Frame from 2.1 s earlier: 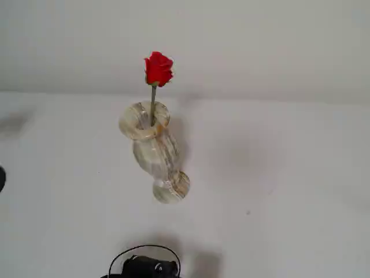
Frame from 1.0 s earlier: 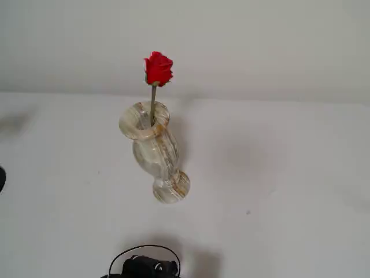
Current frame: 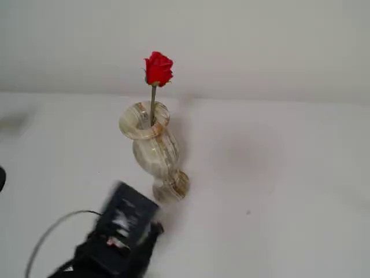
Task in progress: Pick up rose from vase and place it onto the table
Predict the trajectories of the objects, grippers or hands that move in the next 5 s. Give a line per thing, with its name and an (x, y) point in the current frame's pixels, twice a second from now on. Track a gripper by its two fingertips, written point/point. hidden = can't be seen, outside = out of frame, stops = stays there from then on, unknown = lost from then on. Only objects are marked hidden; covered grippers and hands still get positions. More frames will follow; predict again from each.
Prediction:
red rose with stem: (155, 94) (155, 94) (155, 94) (155, 94) (157, 94) (156, 73) (179, 54) (241, 82) (272, 141) (263, 175) (252, 182)
black robot gripper: (159, 227)/(145, 223) (159, 156)/(110, 159) (159, 109)/(112, 113) (168, 97)/(128, 99) (170, 90)/(146, 90) (169, 59)/(151, 59) (190, 23)/(172, 23) (248, 46)/(231, 46) (281, 124)/(267, 123) (270, 163)/(258, 162) (261, 172)/(249, 172)

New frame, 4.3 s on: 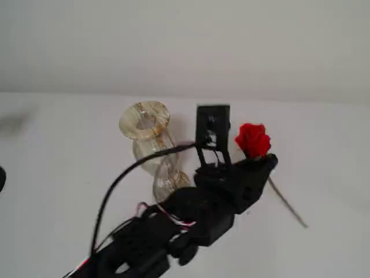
red rose with stem: (267, 173) (256, 180) (246, 187) (238, 195) (244, 206) (249, 215) (248, 214) (243, 209) (246, 198) (246, 178) (244, 192)
black robot gripper: (273, 159)/(261, 159) (265, 168)/(253, 168) (256, 178)/(244, 177) (251, 187)/(239, 186) (260, 195)/(245, 193) (270, 201)/(250, 199) (282, 198)/(247, 197) (275, 187)/(237, 190) (278, 178)/(241, 180) (269, 166)/(242, 163) (267, 174)/(234, 172)

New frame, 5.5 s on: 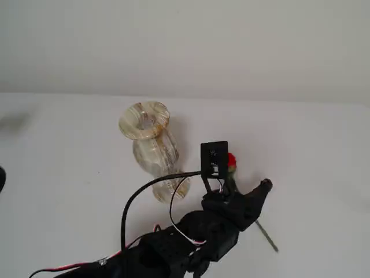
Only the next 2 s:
black robot gripper: (267, 184)/(231, 182) (221, 163)/(206, 158) (183, 197)/(176, 192) (165, 239)/(161, 236) outside

